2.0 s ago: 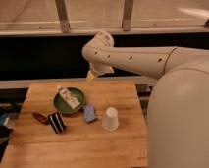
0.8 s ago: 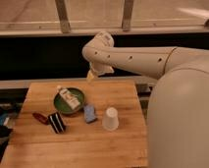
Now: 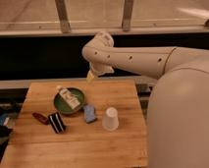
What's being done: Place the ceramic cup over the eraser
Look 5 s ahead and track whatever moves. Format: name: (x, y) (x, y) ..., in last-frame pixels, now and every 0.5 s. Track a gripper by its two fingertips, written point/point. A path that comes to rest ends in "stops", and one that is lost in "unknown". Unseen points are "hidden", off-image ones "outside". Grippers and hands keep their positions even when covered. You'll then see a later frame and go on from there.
robot's right gripper: (89, 84)/(108, 73) (92, 94)/(111, 83) (95, 104)/(114, 94) (100, 110)/(120, 101) (101, 111)/(121, 102) (102, 113)/(122, 104) (104, 116)/(124, 108) (102, 119)/(122, 112) (101, 120)/(121, 114) (106, 121)/(115, 118) (110, 120)/(112, 120)

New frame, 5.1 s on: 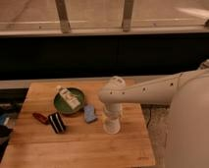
white cup: (112, 123) (110, 120) (109, 109) (104, 99) (91, 89) (73, 95) (57, 106) (52, 106) (53, 107) (53, 108) (53, 110)
robot's right gripper: (110, 120)/(112, 119) (109, 116)/(111, 115) (107, 107)/(109, 106) (102, 94)/(104, 93) (85, 86)/(87, 85) (67, 93)/(69, 92) (50, 105)/(52, 103) (46, 106)/(48, 103) (48, 106)/(49, 104) (52, 107)/(53, 104) (47, 107)/(49, 105)

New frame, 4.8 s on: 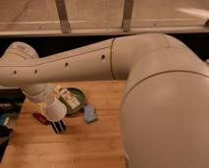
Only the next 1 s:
robot's right gripper: (49, 107)/(50, 104) (47, 108)/(48, 106) (45, 111)/(51, 103)

